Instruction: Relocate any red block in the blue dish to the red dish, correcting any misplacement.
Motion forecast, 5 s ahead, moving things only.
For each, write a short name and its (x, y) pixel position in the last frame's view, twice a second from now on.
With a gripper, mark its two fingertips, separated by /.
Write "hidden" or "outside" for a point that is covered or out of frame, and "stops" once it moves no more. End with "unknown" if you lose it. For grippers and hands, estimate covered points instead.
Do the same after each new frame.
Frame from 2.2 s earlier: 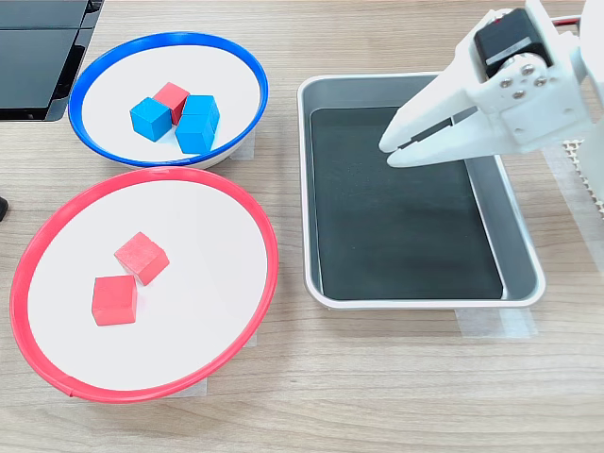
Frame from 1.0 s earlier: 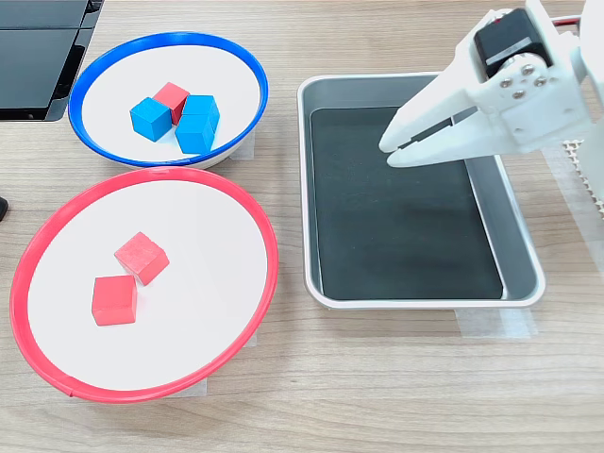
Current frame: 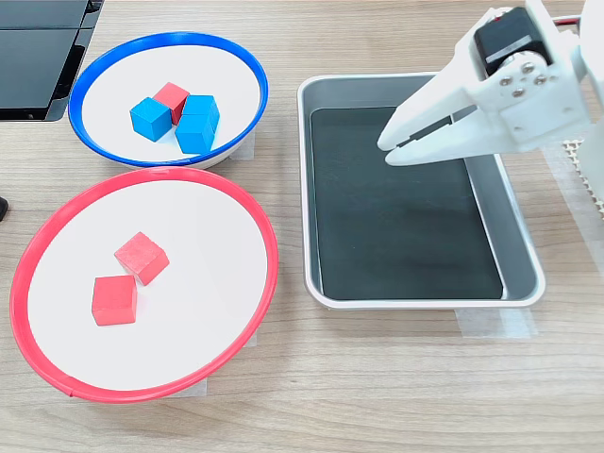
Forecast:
blue cube: (201, 115) (201, 115) (201, 115) (201, 115) (201, 115) (201, 115) (201, 115) (202, 114) (203, 113) (215, 111) (227, 109)
white robot gripper: (380, 146)/(388, 160) (378, 128)/(386, 143) (330, 38)/(346, 59) (229, 16)/(257, 49) (187, 20)/(218, 58) (162, 26)/(194, 66) (146, 39)/(179, 80) (143, 61)/(177, 101) (143, 70)/(177, 110) (149, 75)/(183, 112) (150, 81)/(185, 117)

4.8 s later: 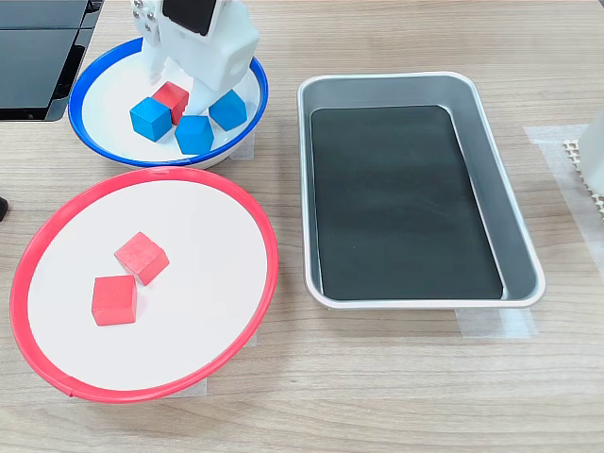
red cube: (171, 102) (169, 100) (165, 96) (167, 97) (160, 99) (132, 124) (115, 155) (141, 213) (167, 271) (171, 281) (171, 281)
white robot gripper: (153, 82)/(188, 117) (146, 80)/(181, 116) (142, 80)/(176, 116) (154, 81)/(183, 116) (150, 84)/(175, 119) (113, 112)/(153, 143) (88, 147)/(140, 171) (113, 208)/(167, 218) (138, 268)/(193, 265) (128, 210)/(174, 215) (109, 123)/(143, 140)

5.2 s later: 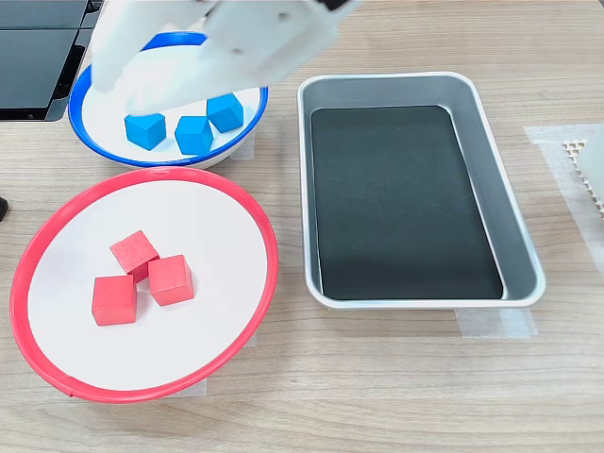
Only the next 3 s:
white robot gripper: (102, 88)/(131, 109) (276, 91)/(289, 111) (359, 112)/(366, 129) (382, 144)/(390, 158) (392, 158)/(400, 172) stops

